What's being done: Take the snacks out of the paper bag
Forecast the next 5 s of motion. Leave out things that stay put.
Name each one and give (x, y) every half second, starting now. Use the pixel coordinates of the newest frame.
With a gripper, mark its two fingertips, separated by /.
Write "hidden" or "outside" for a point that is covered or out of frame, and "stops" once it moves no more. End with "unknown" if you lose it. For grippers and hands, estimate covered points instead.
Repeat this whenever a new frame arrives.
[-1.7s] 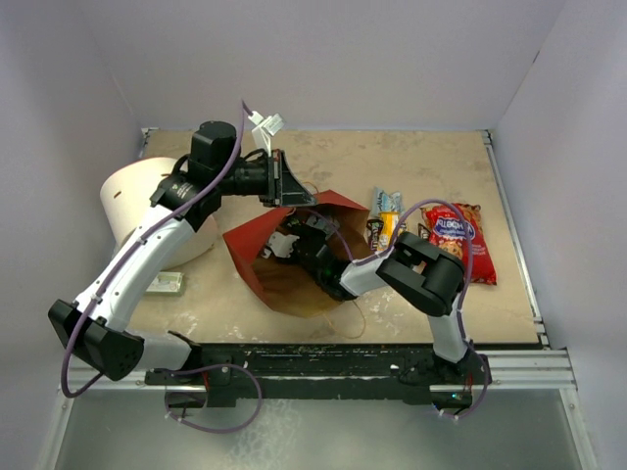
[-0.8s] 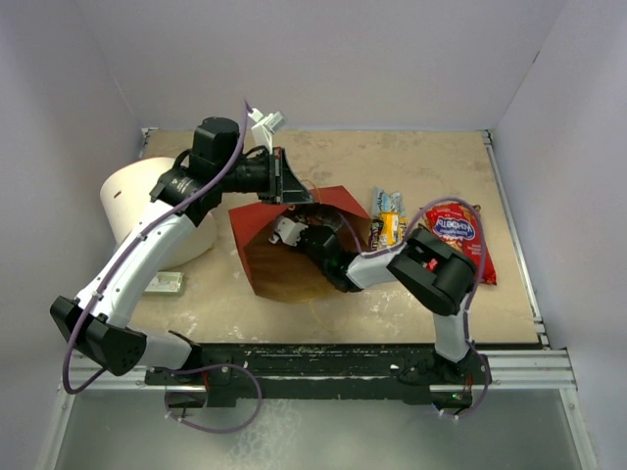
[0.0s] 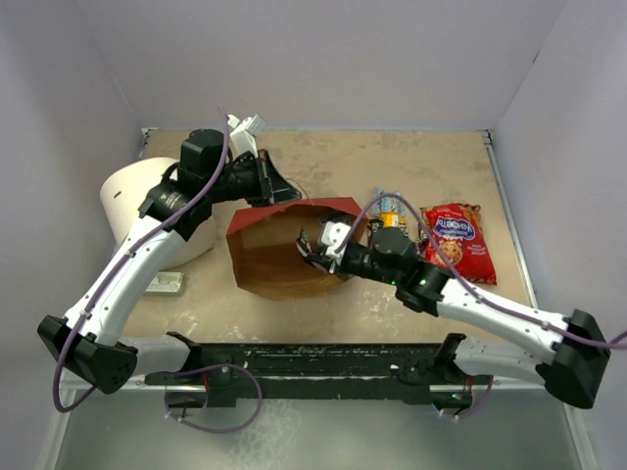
dark purple candy packet: (305, 243) (376, 190) (406, 212) (408, 234) (407, 235) (407, 236) (407, 236) hidden hidden (407, 236) (407, 236)
robot's left gripper: (300, 194)/(300, 194) (289, 195)/(289, 195) (294, 190)/(294, 190) (300, 189)/(300, 189) (303, 189)/(303, 189) (309, 189)/(309, 189) (308, 190)/(308, 190) (309, 191)/(309, 191) (315, 188)/(315, 188) (316, 193)/(316, 193) (316, 195)/(316, 195)
robot's right gripper: (308, 254)/(308, 253) (384, 155)/(385, 154) (399, 217)/(400, 217) (400, 229)/(401, 229) (396, 232)/(408, 233) (382, 202)/(401, 202) (349, 180)/(366, 174) (288, 271)/(299, 249) (297, 275)/(307, 253) (307, 252)/(319, 233) (312, 232)/(324, 213)

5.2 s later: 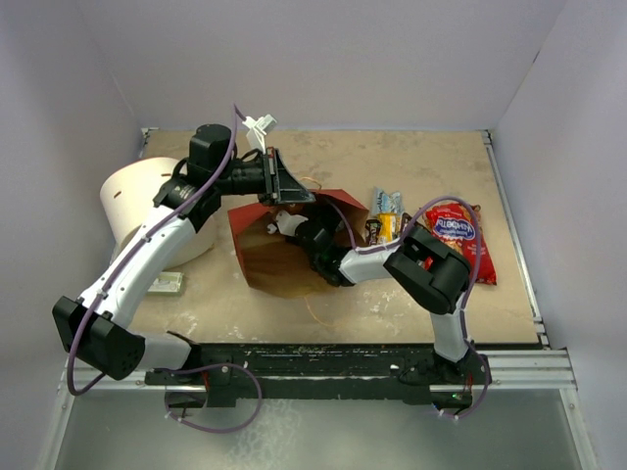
red paper bag: (297, 242) (299, 245) (297, 245) (292, 244) (291, 249) (290, 248) (289, 241) (287, 242) (283, 249) stops
silver-blue snack packet: hidden hidden (326, 216) (275, 237) (283, 256) (277, 257) (278, 248) (278, 248) (279, 252) hidden hidden
robot's left gripper: (314, 197)/(314, 197) (299, 193)/(299, 193) (297, 195)/(297, 195) (298, 191)/(298, 191) (296, 192)/(296, 192) (296, 188)/(296, 188) (301, 187)/(301, 187) (298, 197)/(298, 197) (300, 205)/(300, 205) (298, 210)/(298, 210) (291, 217)/(291, 217)
robot's right gripper: (316, 224)/(327, 205) (324, 223)/(335, 202) (320, 217)/(320, 217) (279, 244)/(279, 244) (287, 262)/(287, 262) (328, 232)/(328, 232) (307, 259)/(307, 258) (293, 275)/(293, 268) (280, 274)/(279, 252) (264, 261)/(261, 242) (258, 249)/(257, 247)

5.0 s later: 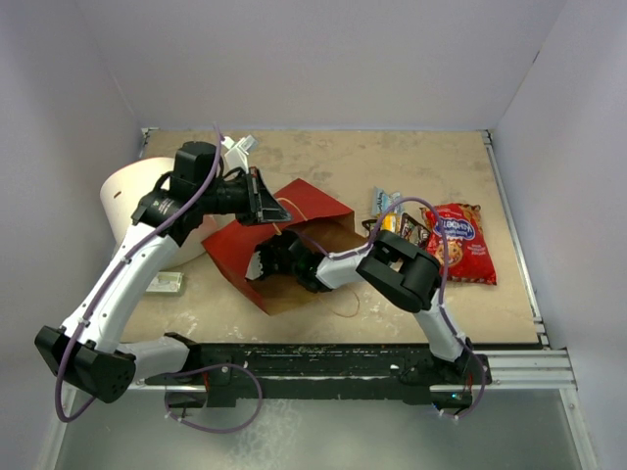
red paper bag: (281, 247) (288, 253) (288, 250) (290, 247) (307, 231) (300, 241) (297, 238) (274, 237) stops
silver-blue snack packet: hidden (285, 247) (298, 252) (356, 175) (408, 138) (412, 133) hidden (386, 199) stops
robot's left gripper: (292, 217)/(292, 217) (284, 212)/(284, 212) (287, 203)/(287, 203) (295, 189)/(295, 189) (295, 167)/(295, 167) (262, 212)/(265, 210) (229, 214)/(251, 201) (205, 211)/(239, 196) (182, 206)/(221, 194) (191, 191)/(230, 188) (178, 175)/(217, 178)
robot's right gripper: (257, 249)/(257, 248) (274, 252)/(274, 251) (297, 263)/(297, 261) (344, 200)/(345, 199) (398, 150)/(400, 149) (402, 144)/(404, 143) (388, 164)/(389, 164) (382, 186)/(384, 186) (371, 196)/(393, 193) (378, 176)/(414, 174) (448, 181)/(489, 177)

